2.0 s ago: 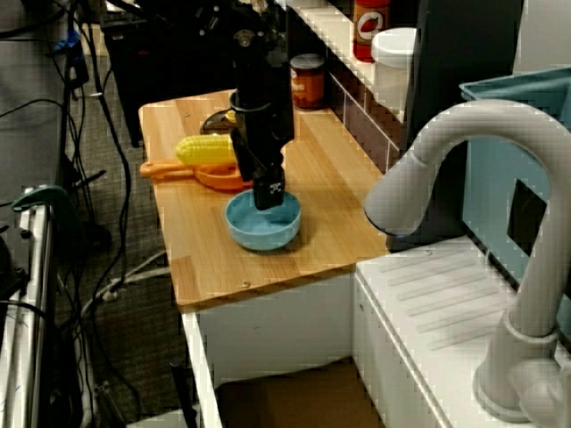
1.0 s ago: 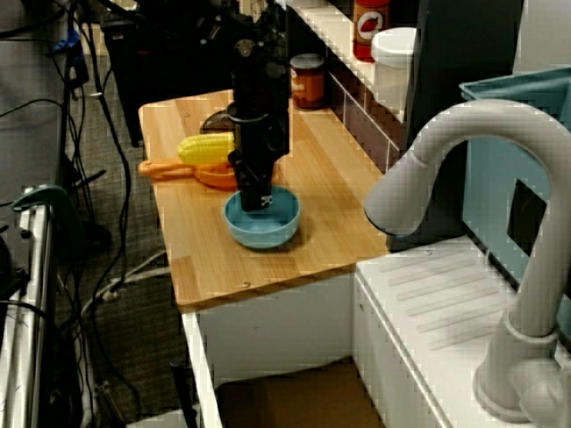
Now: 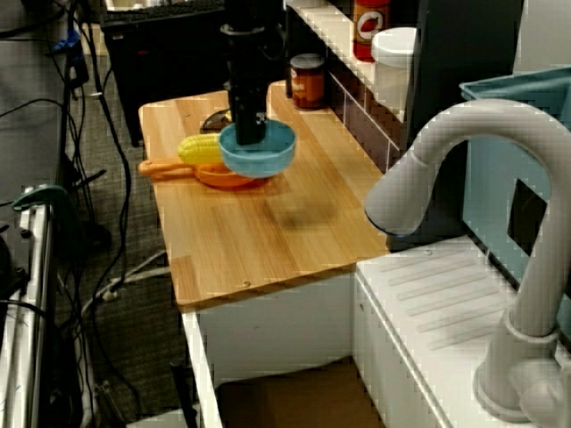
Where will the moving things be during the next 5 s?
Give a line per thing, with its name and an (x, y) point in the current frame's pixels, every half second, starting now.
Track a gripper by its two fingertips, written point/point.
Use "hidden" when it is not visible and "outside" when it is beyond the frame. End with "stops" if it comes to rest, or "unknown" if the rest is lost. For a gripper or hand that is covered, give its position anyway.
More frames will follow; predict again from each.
blue bowl: (258, 148) (257, 101) (286, 56) (299, 33) (298, 37) (301, 20) (305, 18) (311, 17) (317, 16) (323, 15) (327, 15)
black robot gripper: (251, 140)/(243, 126) (249, 95)/(241, 82) (274, 50)/(266, 38) (287, 27)/(278, 16) (285, 31)/(277, 20) (289, 14)/(280, 3) (292, 13)/(283, 3) (297, 13)/(288, 3) (303, 13)/(294, 3) (308, 11)/(299, 2) (312, 11)/(303, 2)

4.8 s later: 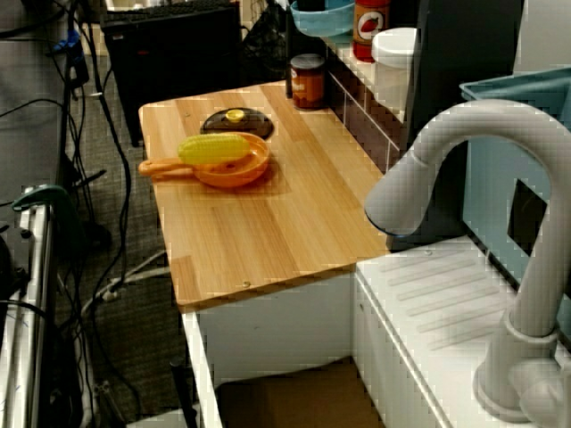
black robot gripper: (310, 9)/(302, 1) (313, 13)/(305, 3) (321, 20)/(309, 6) (320, 19)/(307, 5) (320, 19)/(305, 5) (318, 18)/(298, 4) (315, 17)/(291, 3) (312, 16)/(286, 2) (289, 17)/(269, 1) (265, 13)/(248, 0) (263, 35)/(245, 20)

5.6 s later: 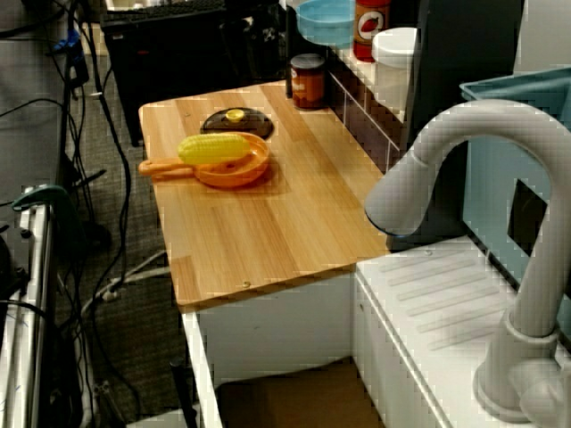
yellow toy corn: (213, 149) (213, 149) (213, 149) (213, 149) (213, 149) (214, 149) (213, 147) (218, 146) (225, 146) stops
black robot gripper: (267, 71)/(245, 50) (255, 109)/(234, 90) (241, 121)/(224, 102) (228, 132)/(214, 111) (215, 141)/(203, 120) (216, 150)/(205, 129) (217, 150)/(205, 129) (221, 146)/(210, 127) (228, 139)/(219, 121) (229, 135)/(218, 117) (229, 136)/(216, 117)

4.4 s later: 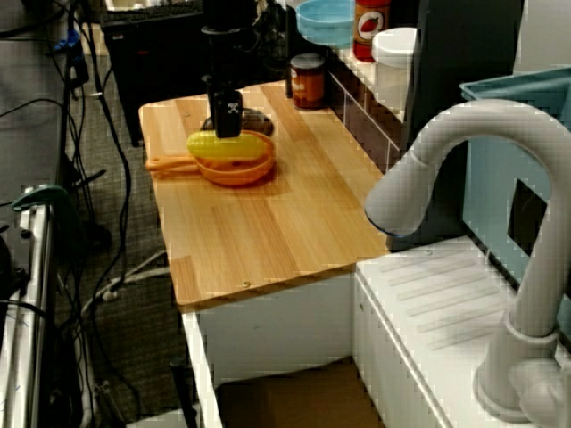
yellow toy corn: (226, 146) (226, 146) (228, 148) (229, 150) (226, 152) (225, 129) (239, 136) (251, 161) (253, 183) (256, 194) (256, 206)
black robot gripper: (228, 135)/(219, 117) (229, 135)/(216, 117) (232, 150)/(218, 128) (233, 163)/(222, 137) (229, 165)/(220, 139) (227, 141)/(219, 117) (241, 149)/(232, 124) (253, 177)/(243, 149) (256, 199)/(245, 169) (259, 213)/(248, 182) (266, 229)/(252, 193)

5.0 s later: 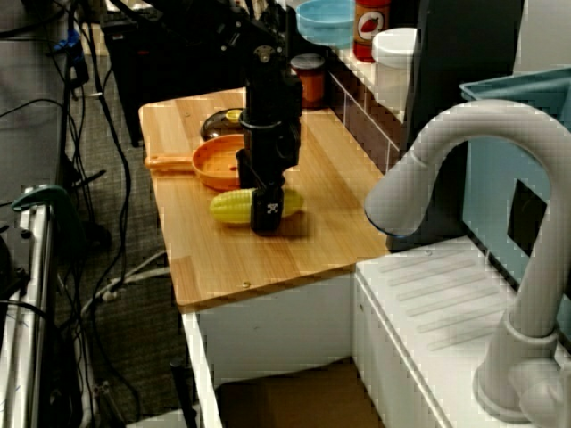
yellow toy corn: (256, 206) (251, 195) stops
black robot gripper: (266, 229)/(252, 193) (261, 208)/(244, 177) (257, 184)/(238, 164) (248, 152)/(230, 137) (237, 134)/(219, 119) (231, 127)/(213, 111) (234, 123)/(217, 107) (237, 119)/(221, 102) (239, 115)/(223, 99) (242, 115)/(225, 99) (243, 120)/(227, 103)

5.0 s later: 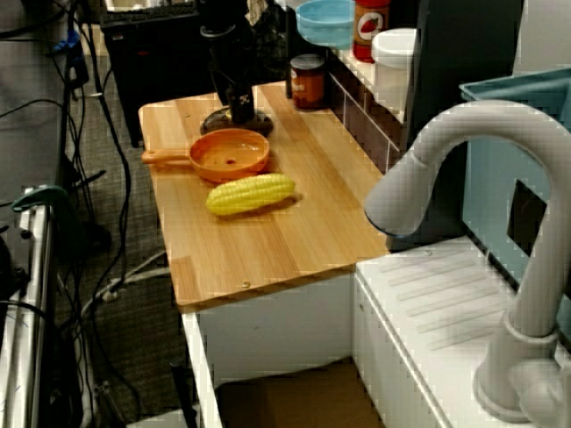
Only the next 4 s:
tinted lid with yellow knob: (236, 124) (238, 125) (239, 126) (237, 126) (232, 115) (227, 105) (219, 119) (210, 136) (204, 147)
black robot gripper: (243, 120)/(227, 103) (242, 123)/(228, 106) (240, 124)/(230, 109) (238, 122)/(229, 109) (233, 110)/(225, 97) (227, 100)/(219, 87) (218, 114)/(211, 100) (208, 132)/(201, 117) (203, 143)/(195, 128)

